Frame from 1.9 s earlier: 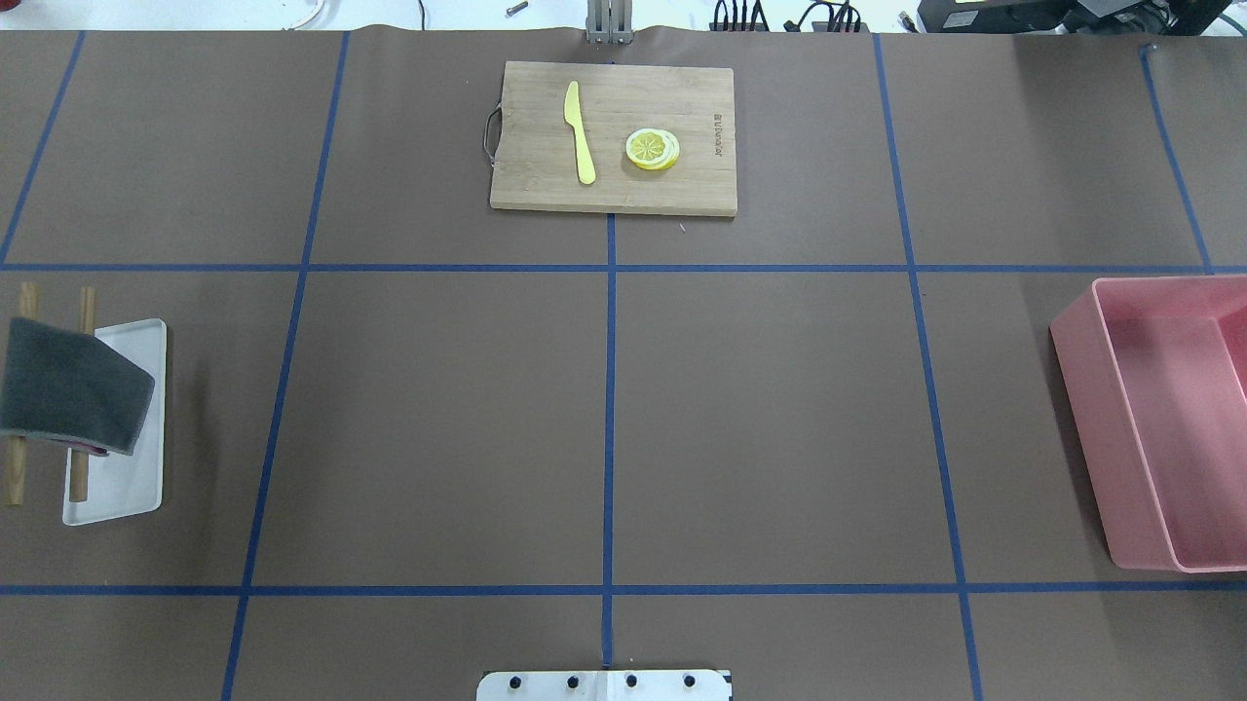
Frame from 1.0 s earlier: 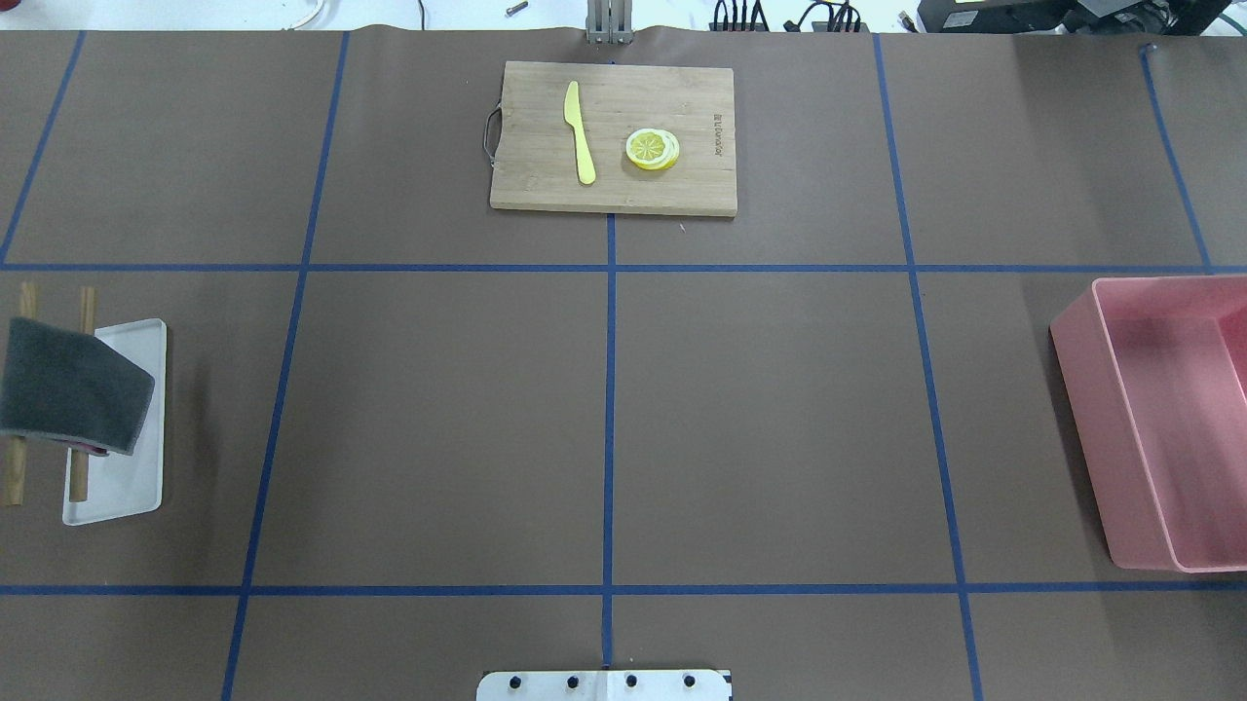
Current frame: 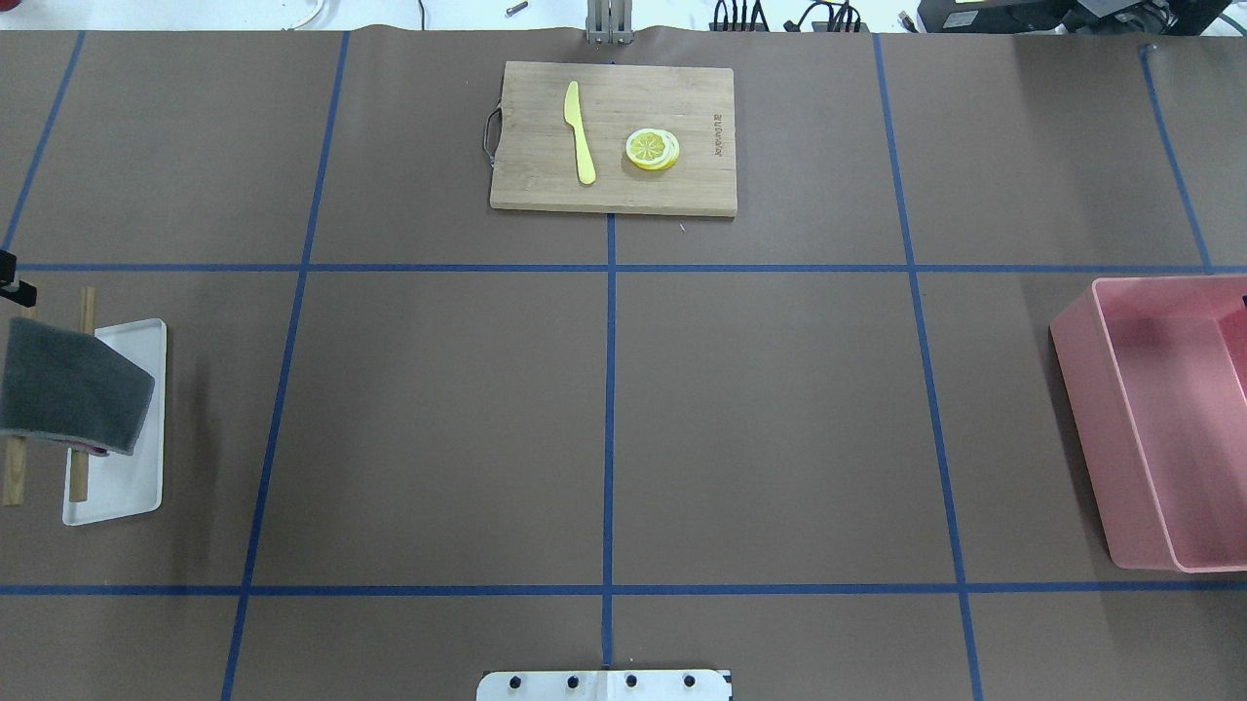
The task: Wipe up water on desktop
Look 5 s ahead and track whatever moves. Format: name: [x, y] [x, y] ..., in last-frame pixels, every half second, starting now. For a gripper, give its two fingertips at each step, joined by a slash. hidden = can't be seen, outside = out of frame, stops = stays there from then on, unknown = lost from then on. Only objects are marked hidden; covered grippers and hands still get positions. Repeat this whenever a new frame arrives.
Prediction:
dark grey cloth: [74, 386] [74, 386] [74, 386] [81, 386] [133, 341] [243, 272] [432, 253] [571, 261] [619, 289] [641, 315] [645, 337]
robot's left gripper: outside/[31, 300] outside/[61, 350] outside/[46, 369] [24, 379]/[30, 378] [53, 365]/[56, 363] [210, 236]/[214, 234] [449, 217]/[452, 215] [564, 227]/[566, 225] [612, 249]/[614, 247] [631, 269]/[633, 267] [641, 297]/[643, 295]
robot's right gripper: [1242, 309]/outside [1223, 312]/outside [1219, 313]/outside [1220, 315]/outside [1211, 298]/outside [1102, 230]/[1162, 219] [910, 220]/[973, 194] [710, 305]/[775, 261] [620, 379]/[688, 327] [612, 385]/[680, 333] [615, 371]/[686, 325]

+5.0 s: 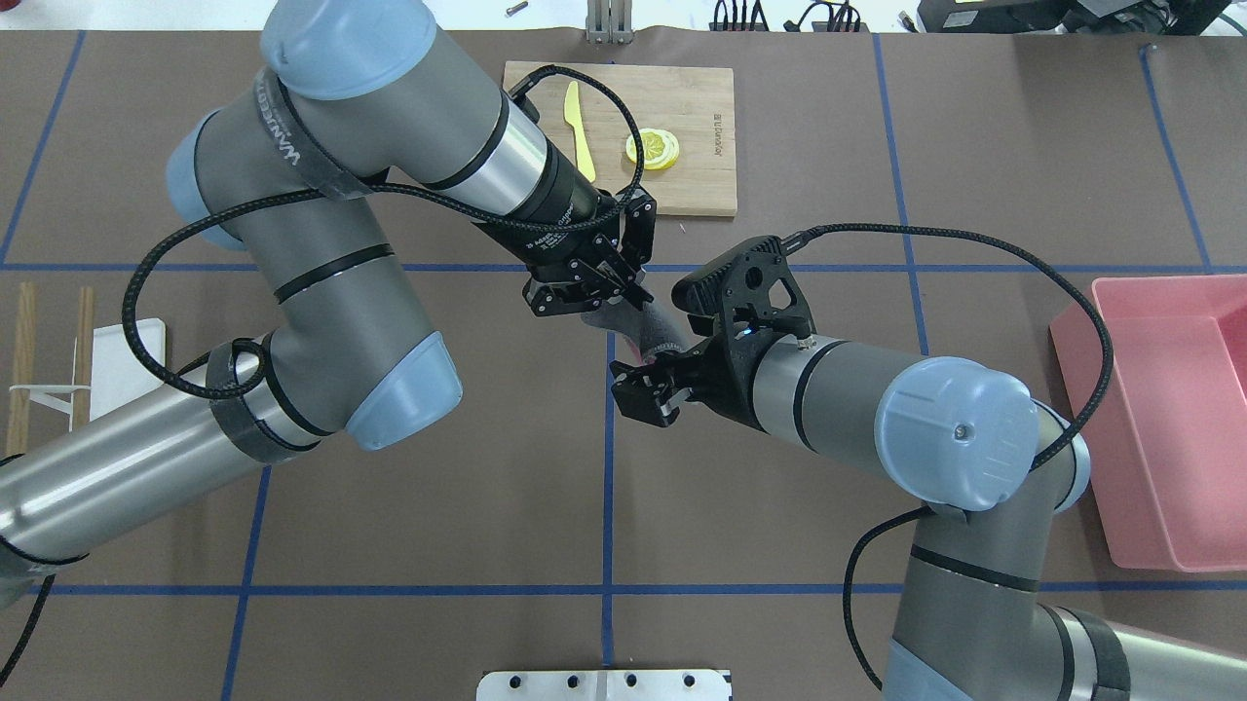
dark grey cloth: [645, 337] [645, 339] [638, 345] [635, 345] [666, 353] [729, 388] [803, 433] [878, 478] [839, 489] [781, 493] [834, 499]
robot's left gripper: [641, 297]/[643, 295] [644, 304]/[646, 301] [644, 304]/[646, 301] [633, 306]/[638, 301] [533, 229]/[583, 169] [323, 127]/[377, 45] [124, 99]/[180, 34] outside/[13, 92] outside outside outside
robot's right gripper: [615, 371]/[686, 325] [621, 375]/[686, 335] [632, 367]/[655, 354] [639, 363]/[643, 362] [654, 379]/[658, 378] [784, 398]/[788, 398] [973, 427]/[977, 427] [912, 483]/[916, 483] [672, 522]/[676, 522] [657, 513]/[661, 514] [841, 514]/[845, 514]

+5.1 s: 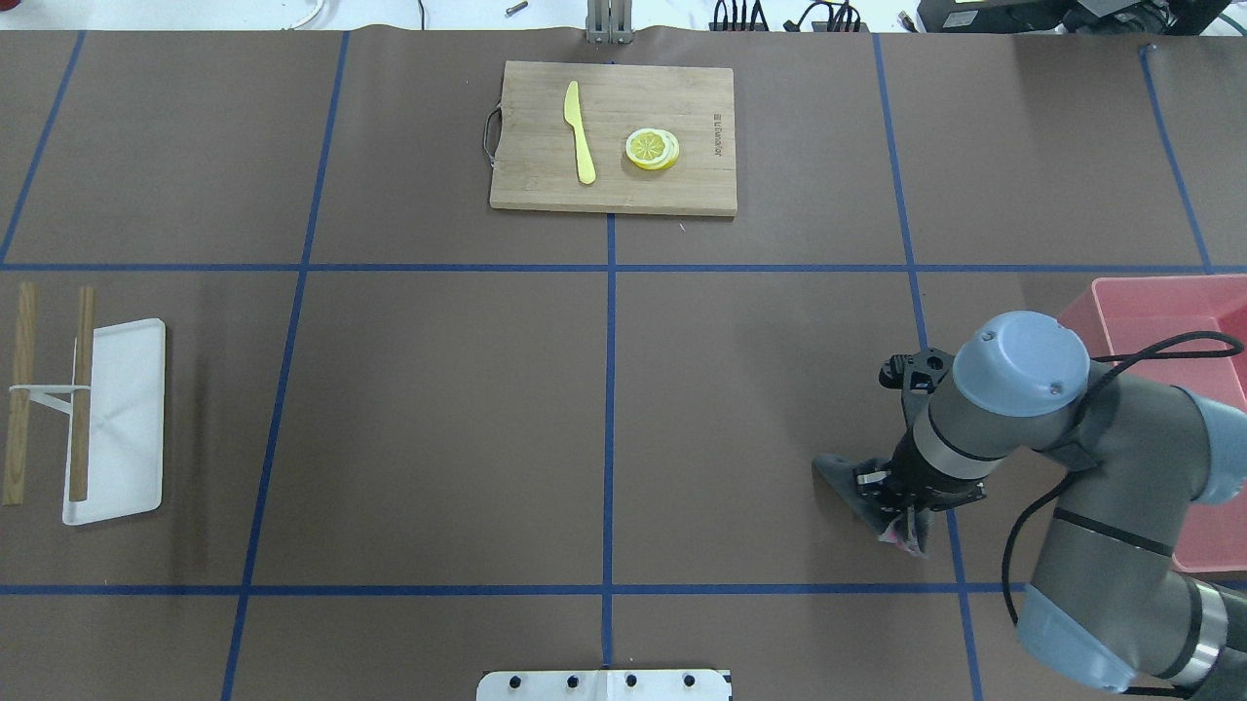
dark grey cloth: [873, 500] [942, 505] [842, 522] [650, 529] [675, 516] [871, 478] [950, 432] [1067, 349] [1218, 354] [1238, 402] [1212, 450]
robot's right gripper: [885, 516]/[889, 516] [963, 514]/[967, 513] [807, 517]/[811, 517] [605, 528]/[609, 529] [663, 512]/[667, 513] [874, 500]/[878, 501] [958, 461]/[961, 461] [1063, 365]/[1067, 365] outside outside outside

